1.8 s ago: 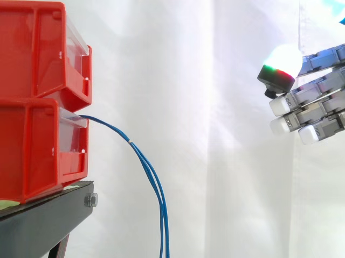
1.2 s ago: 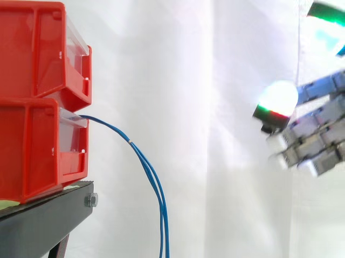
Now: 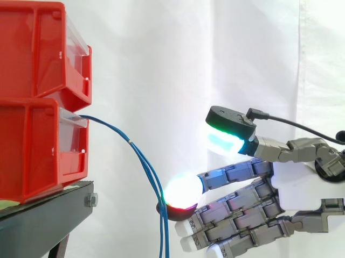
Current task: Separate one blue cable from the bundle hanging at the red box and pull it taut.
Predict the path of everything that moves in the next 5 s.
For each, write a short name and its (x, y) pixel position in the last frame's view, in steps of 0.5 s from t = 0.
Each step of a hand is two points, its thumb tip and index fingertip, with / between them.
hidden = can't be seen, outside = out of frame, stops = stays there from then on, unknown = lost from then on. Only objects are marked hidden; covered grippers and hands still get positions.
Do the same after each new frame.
red plastic box: (43, 55) (43, 55) (43, 55) (43, 55) (43, 55) (43, 55) (41, 52) (38, 49) (43, 54) stops
five-fingered robot hand: (215, 140)/(178, 195) (185, 138)/(145, 195) (164, 131)/(120, 190) (159, 119)/(111, 181) (158, 124)/(113, 186) (154, 136)/(110, 197) (148, 125)/(103, 185) (146, 112)/(100, 173) (149, 138)/(106, 201) (153, 149)/(112, 211) (158, 163)/(119, 227)

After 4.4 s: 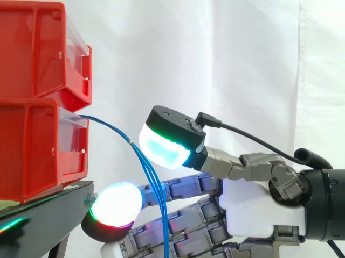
single blue cable: (151, 169) (152, 169) (152, 169) (154, 167) (156, 166) (159, 164) (165, 162) (171, 159) (175, 160) stops
blue cable bundle: (148, 170) (148, 170) (148, 170) (150, 169) (153, 168) (156, 167) (162, 164) (168, 161) (171, 160) stops
five-fingered robot hand: (151, 146)/(111, 207) (157, 160)/(118, 224) (161, 168)/(124, 233) (164, 147)/(126, 210) (167, 129)/(130, 190) (167, 128)/(134, 184) (166, 127)/(138, 176) (166, 126)/(143, 168) (165, 131)/(145, 165) (165, 138)/(145, 164) (166, 140)/(145, 164)

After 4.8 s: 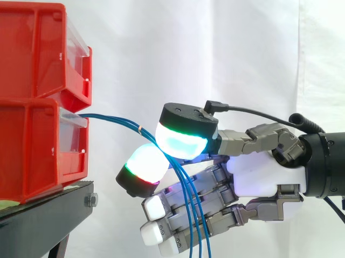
single blue cable: (175, 161) (175, 160) (175, 159) (178, 160) (178, 157) (181, 158) (182, 154) (184, 147) stops
blue cable bundle: (171, 161) (171, 161) (172, 161) (174, 160) (174, 159) (176, 158) (178, 156) (179, 149) stops
five-fingered robot hand: (167, 142)/(144, 164) (166, 137)/(146, 164) (165, 132)/(147, 165) (170, 142)/(149, 163) (168, 130)/(150, 162) (166, 134)/(151, 162) (169, 134)/(152, 158) (175, 130)/(153, 149) (171, 118)/(153, 150) (168, 119)/(153, 150) (168, 121)/(153, 150)

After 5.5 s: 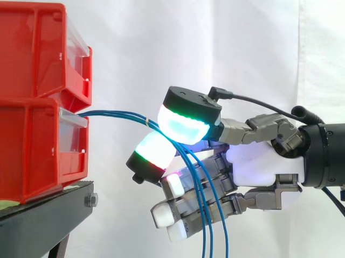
single blue cable: (185, 148) (185, 147) (186, 146) (186, 146) (185, 145) (183, 144) (187, 146) (186, 144) (192, 147) (188, 146) (184, 145)
blue cable bundle: (177, 149) (176, 149) (175, 149) (171, 152) (169, 156) (167, 160) (174, 158) (175, 157) (175, 157) (154, 164) (152, 166)
five-fingered robot hand: (169, 125)/(153, 150) (171, 128)/(154, 150) (169, 125)/(153, 149) (171, 130)/(154, 149) (170, 123)/(154, 147) (169, 116)/(154, 145) (169, 117)/(155, 145) (167, 114)/(155, 145) (166, 116)/(157, 145) (166, 116)/(156, 146) (166, 112)/(155, 147)

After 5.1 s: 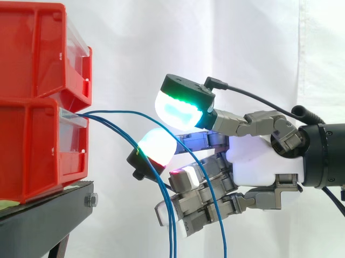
single blue cable: (183, 145) (184, 145) (185, 147) (183, 146) (186, 147) (190, 149) (191, 149) (192, 148) (192, 147) (192, 148) (181, 157)
five-fingered robot hand: (167, 111)/(155, 147) (165, 117)/(155, 147) (164, 118)/(155, 147) (167, 112)/(155, 148) (166, 115)/(156, 148) (166, 119)/(156, 148) (165, 120)/(156, 148) (165, 119)/(156, 147) (165, 119)/(156, 147) (165, 120)/(156, 149) (175, 146)/(167, 174)

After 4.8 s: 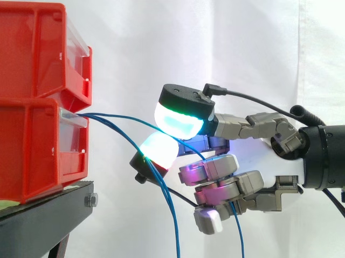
single blue cable: (192, 148) (166, 171) (162, 184) (176, 171) (194, 153) (198, 154) stops
five-fingered robot hand: (165, 121)/(157, 149) (190, 183)/(182, 210) (202, 212)/(196, 237) (233, 202)/(229, 227) (266, 181)/(261, 206) (277, 184)/(271, 209) stops

